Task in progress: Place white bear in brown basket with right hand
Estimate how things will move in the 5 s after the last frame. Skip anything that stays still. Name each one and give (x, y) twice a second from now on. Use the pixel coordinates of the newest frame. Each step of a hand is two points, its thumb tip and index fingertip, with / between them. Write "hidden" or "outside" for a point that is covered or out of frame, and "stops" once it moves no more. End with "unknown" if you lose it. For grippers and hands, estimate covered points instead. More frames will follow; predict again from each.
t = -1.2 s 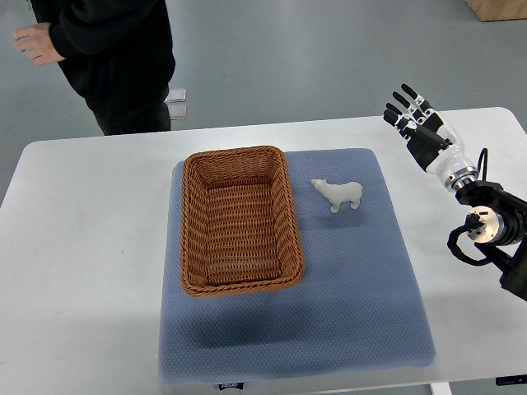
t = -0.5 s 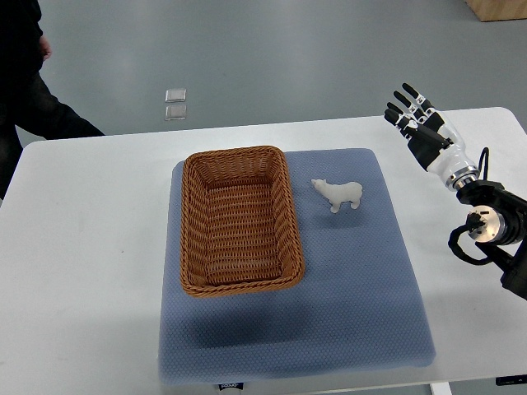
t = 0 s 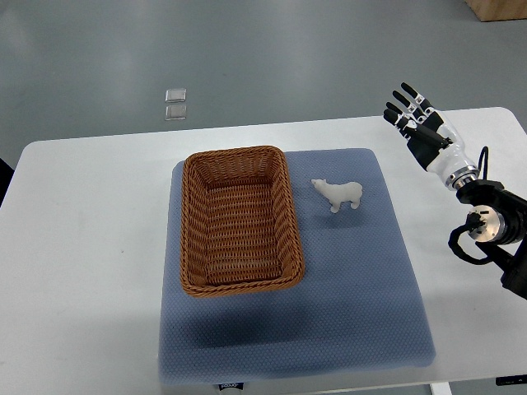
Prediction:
white toy bear: (338, 194) (338, 194) (338, 194) (338, 194) (338, 194) (338, 194) (338, 194) (339, 195) (343, 194) (333, 169) (296, 173)
right five-fingered robot hand: (385, 115)/(388, 105) (390, 114)/(391, 103) (390, 114)/(391, 103) (396, 109)/(400, 100) (373, 152)/(364, 117) (356, 191)/(334, 137) (360, 210)/(333, 164) (353, 214)/(328, 178) (353, 204)/(337, 183) (341, 179)/(329, 158) (305, 172)/(286, 144)

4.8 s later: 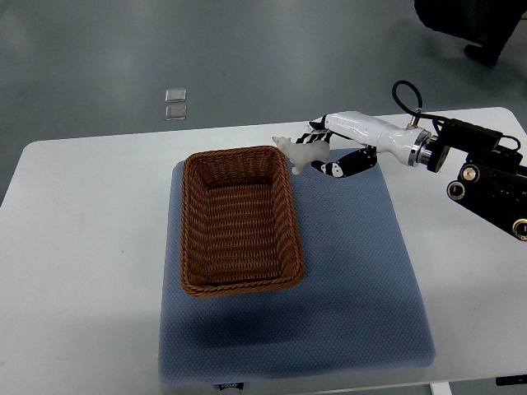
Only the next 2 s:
white toy bear: (303, 153) (285, 202) (271, 242) stops
right five-fingered robot hand: (313, 164)/(298, 142) (295, 184)/(268, 147) (290, 192)/(258, 146) (341, 143)/(331, 118) (392, 95)/(405, 91)

